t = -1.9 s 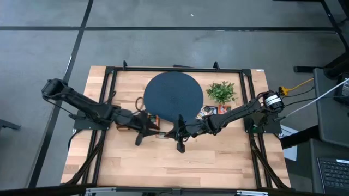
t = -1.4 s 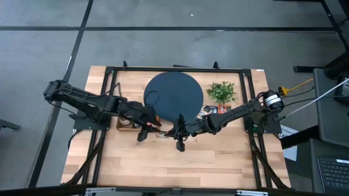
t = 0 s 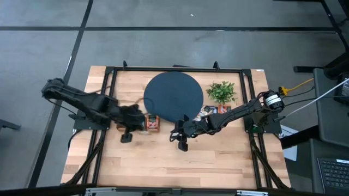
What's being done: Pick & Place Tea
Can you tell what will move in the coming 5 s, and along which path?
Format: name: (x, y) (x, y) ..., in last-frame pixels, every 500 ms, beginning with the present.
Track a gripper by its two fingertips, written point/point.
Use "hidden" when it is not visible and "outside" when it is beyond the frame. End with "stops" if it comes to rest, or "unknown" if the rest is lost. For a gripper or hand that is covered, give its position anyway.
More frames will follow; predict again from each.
beige tea packet: (143, 131) (129, 124) (126, 122) (126, 122) hidden hidden hidden hidden hidden hidden hidden
beige tea packet: (206, 112) (206, 112) (206, 112) (206, 112) (206, 111) (206, 111) hidden hidden hidden hidden (188, 139)
beige tea packet: (201, 117) (201, 117) (201, 117) (201, 117) hidden hidden hidden hidden hidden hidden (182, 143)
robot's left gripper: (143, 130)/(143, 130) (127, 123)/(127, 123) (123, 119)/(123, 119) (123, 118)/(124, 120) (136, 126)/(137, 130) (149, 135)/(149, 140) (150, 135)/(150, 139) (151, 134)/(151, 138) (156, 133)/(155, 138) (164, 138)/(163, 142) (175, 145)/(175, 145)
robot's right gripper: (171, 138)/(171, 134) (172, 140)/(173, 135) (173, 139)/(174, 134) (178, 138)/(179, 133) (198, 121)/(201, 117) (206, 117)/(208, 113) (202, 121)/(203, 116) (200, 126)/(200, 125) (186, 142)/(186, 142) (187, 145)/(187, 144) (199, 144)/(200, 142)

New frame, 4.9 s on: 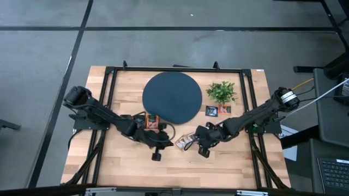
robot's left gripper: (173, 145)/(173, 145) (180, 143)/(180, 143) (183, 143)/(183, 143) (182, 142)/(182, 142) (183, 142)/(183, 142) (184, 140)/(184, 140) (188, 140)/(188, 140) (187, 142)/(187, 142) (183, 145)/(183, 146) (183, 146)/(182, 150) (179, 141)/(178, 145)

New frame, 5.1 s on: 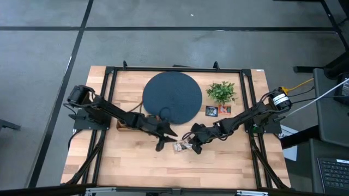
beige tea packet: (186, 144) (181, 139) (179, 139) (176, 137) (175, 136) (172, 133) (168, 130) (164, 126) (164, 124) (164, 121) (166, 121)
robot's left gripper: (178, 138)/(177, 142) (178, 130)/(178, 134) (178, 130)/(178, 134) (178, 130)/(177, 134) (177, 133)/(177, 133) (175, 136)/(175, 136) (167, 133)/(167, 133) (163, 124)/(163, 124) (161, 122)/(161, 122) (160, 120)/(160, 120) (167, 120)/(167, 120)
robot's right gripper: (189, 143)/(189, 143) (182, 139)/(182, 139) (180, 138)/(180, 138) (177, 137)/(177, 137) (177, 135)/(177, 134) (177, 137)/(178, 132) (178, 139)/(180, 131) (170, 136)/(172, 128) (166, 132)/(168, 124) (165, 131)/(167, 123) (164, 128)/(166, 119)

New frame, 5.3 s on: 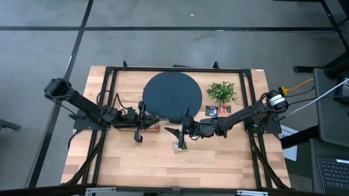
beige tea packet: (162, 121) (161, 124) (162, 128) (164, 131) (164, 133) (159, 131) (122, 126) (124, 124) (125, 123) (125, 122) hidden
robot's left gripper: (160, 120)/(160, 120) (159, 120)/(159, 120) (159, 126)/(158, 128) (164, 128)/(163, 133) (165, 133)/(164, 135) (158, 129)/(158, 129) (135, 124)/(135, 124) (125, 123)/(125, 123) (124, 120)/(124, 121) (124, 119)/(125, 121) (137, 125)/(138, 129)
robot's right gripper: (164, 128)/(166, 121) (165, 126)/(165, 126) (166, 129)/(166, 129) (167, 133)/(167, 133) (167, 133)/(167, 133) (168, 136)/(168, 135) (170, 138)/(171, 131) (172, 137)/(173, 130) (172, 137)/(173, 130) (172, 136)/(173, 129) (173, 139)/(175, 132)

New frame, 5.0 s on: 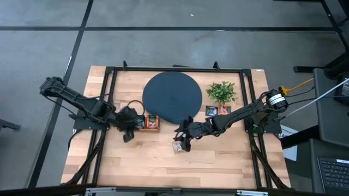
beige tea packet: (179, 147) (179, 147) (179, 147) (179, 147) (180, 147) (181, 146) (182, 146) (180, 145) (176, 144) (172, 143) (170, 140)
robot's left gripper: (137, 125)/(138, 129) (158, 140)/(158, 142) (168, 145)/(168, 145) (172, 147)/(172, 148) (175, 147)/(175, 147) (176, 146)/(176, 146) (176, 147)/(176, 147) (170, 143)/(170, 145) (168, 137)/(169, 139) (169, 133)/(170, 138) (169, 133)/(170, 138)
robot's right gripper: (173, 139)/(175, 132) (187, 145)/(190, 139) (188, 147)/(190, 141) (187, 149)/(189, 143) (186, 150)/(189, 144) (184, 149)/(186, 144) (185, 146)/(185, 145) (185, 146)/(185, 146) (180, 142)/(180, 142) (177, 142)/(177, 141) (173, 137)/(173, 137)

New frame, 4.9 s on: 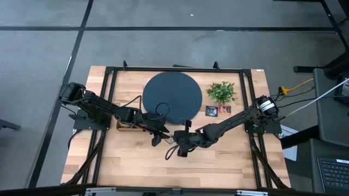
beige tea packet: (170, 140) (167, 138) (166, 138) (168, 137) (170, 136) (167, 134) (166, 132) (167, 133) (167, 136) stops
robot's left gripper: (169, 133)/(170, 138) (169, 134)/(169, 137) (167, 138)/(167, 138) (167, 136)/(167, 136) (172, 137)/(172, 137) (165, 134)/(165, 134) (165, 131)/(165, 131) (166, 131)/(166, 131) (166, 135)/(165, 137) (169, 134)/(169, 139) (169, 136)/(168, 137)
robot's right gripper: (174, 137)/(174, 137) (171, 136)/(171, 136) (172, 139)/(172, 137) (174, 146)/(175, 141) (168, 147)/(169, 141) (171, 141)/(172, 137) (167, 139)/(167, 135) (167, 135)/(167, 135) (170, 139)/(170, 139) stops

